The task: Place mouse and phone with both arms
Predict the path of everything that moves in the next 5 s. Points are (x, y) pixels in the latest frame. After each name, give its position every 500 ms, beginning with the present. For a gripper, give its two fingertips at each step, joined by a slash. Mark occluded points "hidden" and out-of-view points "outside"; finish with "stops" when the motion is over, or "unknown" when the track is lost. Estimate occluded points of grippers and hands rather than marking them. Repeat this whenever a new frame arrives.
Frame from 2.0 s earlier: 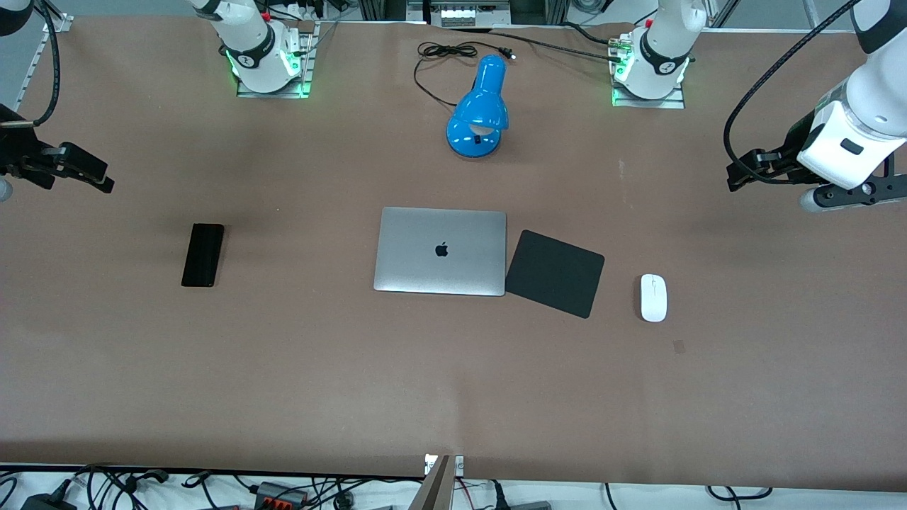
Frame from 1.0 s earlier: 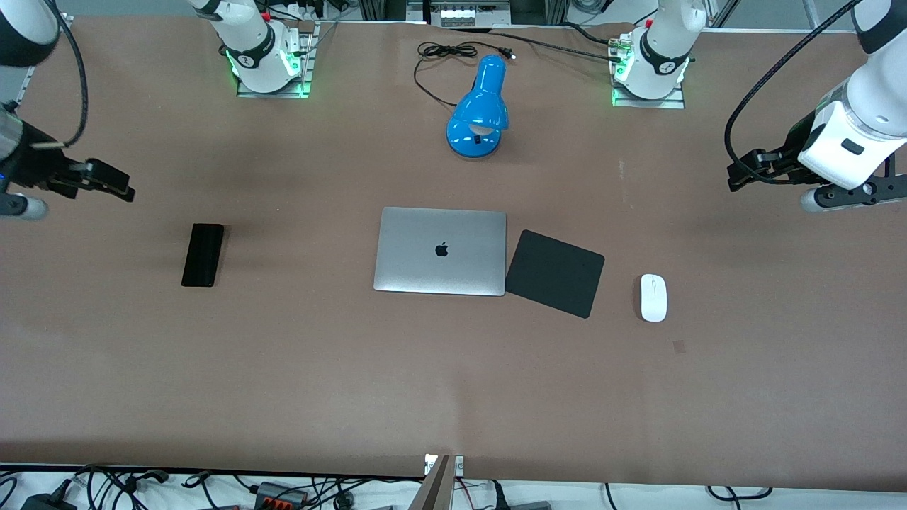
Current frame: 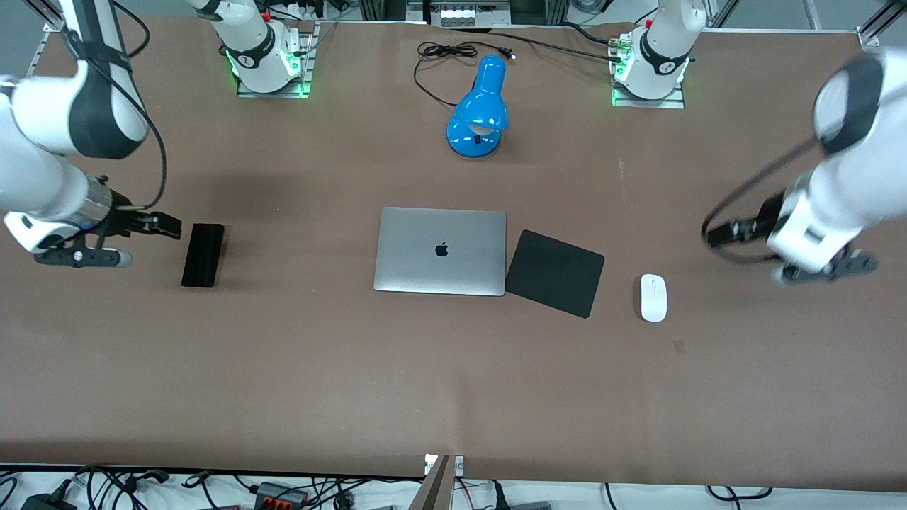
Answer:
black phone: (203, 255) (203, 255) (203, 255) (203, 255) (203, 255) (204, 255) (204, 255) (215, 254) (253, 253) (299, 252) (326, 252)
white computer mouse: (653, 297) (653, 297) (653, 297) (653, 297) (653, 297) (653, 297) (653, 297) (653, 297) (652, 298) (651, 299) (596, 282)
robot's left gripper: (712, 245)/(761, 237) (671, 299)/(712, 293) (650, 314)/(688, 307) (641, 319)/(678, 314) (638, 317)/(674, 316) (635, 300)/(672, 301) (638, 299)/(674, 302) (637, 298)/(672, 302) (638, 297)/(668, 300) (637, 298)/(662, 301) (584, 284)/(609, 287)
robot's right gripper: (131, 233)/(177, 235) (150, 246)/(191, 250) (169, 251)/(206, 255) (177, 252)/(212, 258) (185, 253)/(219, 258) (188, 253)/(219, 258) (190, 254)/(217, 258) (196, 253)/(225, 256) (242, 250)/(273, 253) (286, 252)/(315, 255) (318, 250)/(346, 256)

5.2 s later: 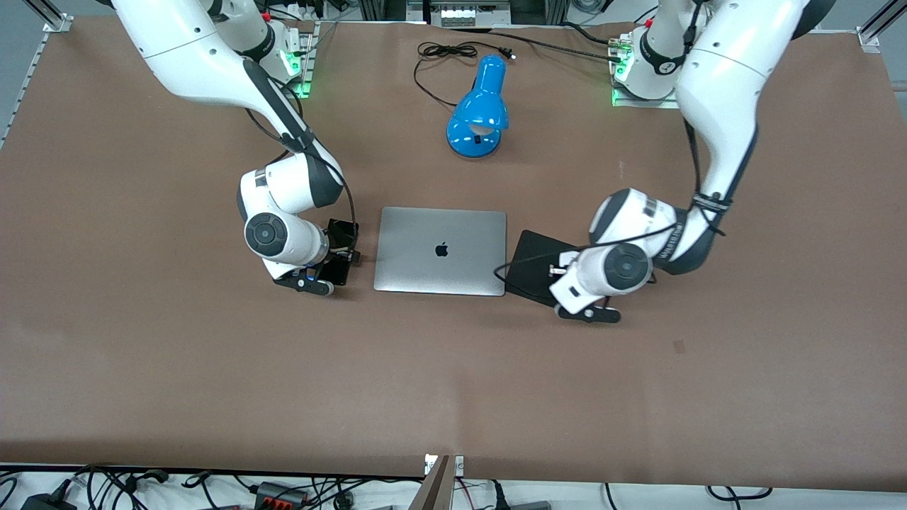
robot's left gripper: (559, 274)/(584, 276) (548, 270)/(572, 272) (547, 270)/(571, 272) (546, 270)/(571, 272) (548, 277)/(585, 279) (607, 279)/(648, 276) (649, 261)/(695, 254) (686, 249)/(733, 241) (710, 225)/(760, 215) (726, 219)/(776, 207) (745, 225)/(795, 212)
robot's right gripper: (322, 249)/(350, 256) (327, 249)/(354, 256) (321, 256)/(355, 264) (268, 265)/(311, 273) (174, 268)/(227, 272) (81, 268)/(136, 269) (39, 249)/(99, 249) (41, 225)/(100, 226) (60, 199)/(116, 198) stops

